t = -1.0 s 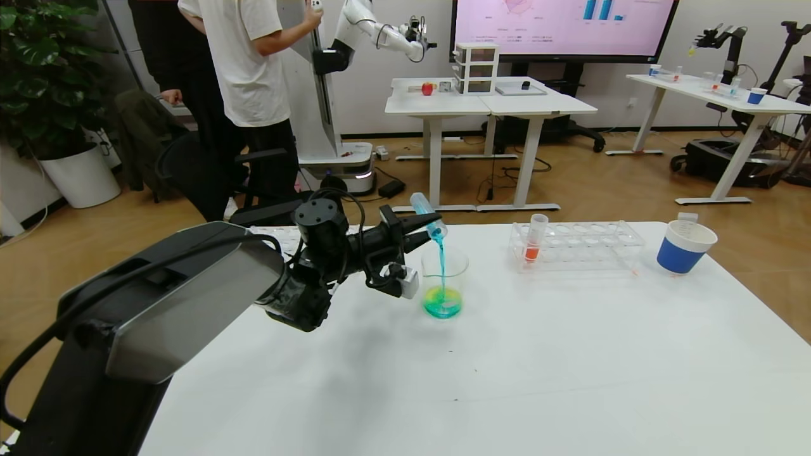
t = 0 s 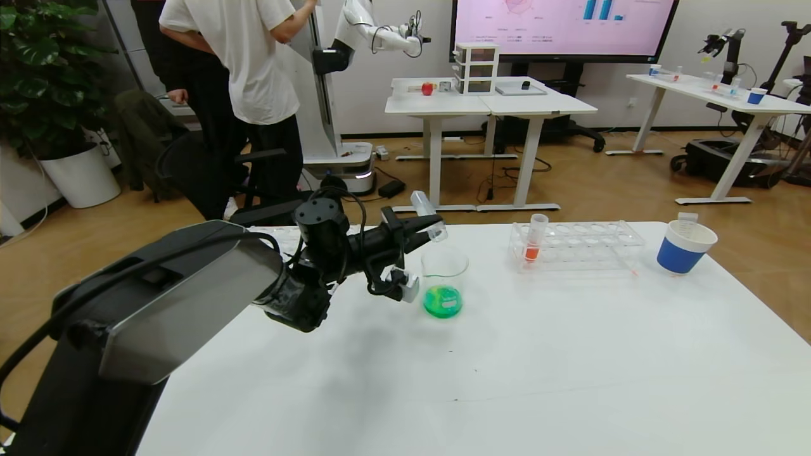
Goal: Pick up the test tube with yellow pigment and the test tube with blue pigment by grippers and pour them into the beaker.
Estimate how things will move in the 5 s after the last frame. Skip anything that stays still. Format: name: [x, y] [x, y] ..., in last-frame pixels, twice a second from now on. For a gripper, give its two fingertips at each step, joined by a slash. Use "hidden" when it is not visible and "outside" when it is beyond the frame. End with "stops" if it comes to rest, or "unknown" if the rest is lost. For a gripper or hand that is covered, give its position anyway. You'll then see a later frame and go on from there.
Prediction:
clear test tube for blue pigment: [428, 217] [417, 180] hidden [338, 179] [239, 180] [149, 187] [137, 208] [146, 222] [157, 221] [171, 224] [185, 231]
black robot gripper: [441, 217]/[431, 236] [413, 169]/[428, 193] [375, 174]/[410, 188] [323, 172]/[356, 171] [223, 171]/[252, 167] [131, 183]/[157, 177] [122, 205]/[148, 198] [133, 219]/[160, 211] [145, 217]/[171, 210] [159, 220]/[186, 213] [173, 227]/[200, 221]

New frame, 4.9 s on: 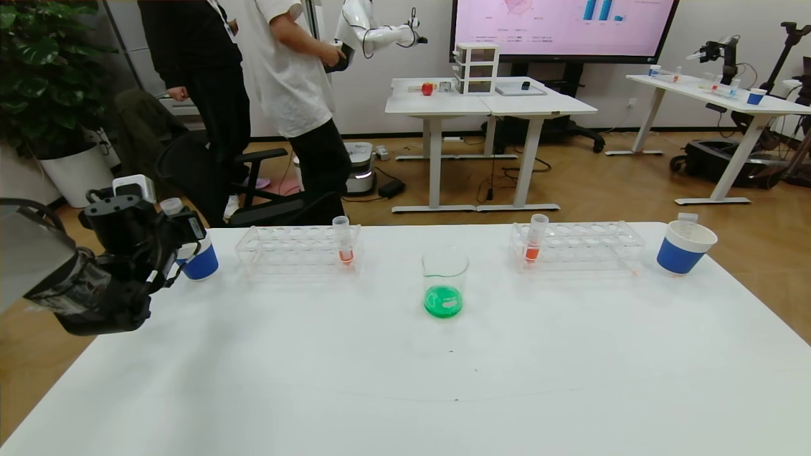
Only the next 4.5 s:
clear test tube for blue pigment: [182, 229] [191, 236] [199, 246] hidden hidden hidden hidden [200, 247] stops
black robot gripper: [171, 225]/[198, 219] [178, 232]/[206, 225] [169, 233]/[217, 224] [193, 201]/[243, 193] [208, 182]/[258, 174] outside outside outside outside outside

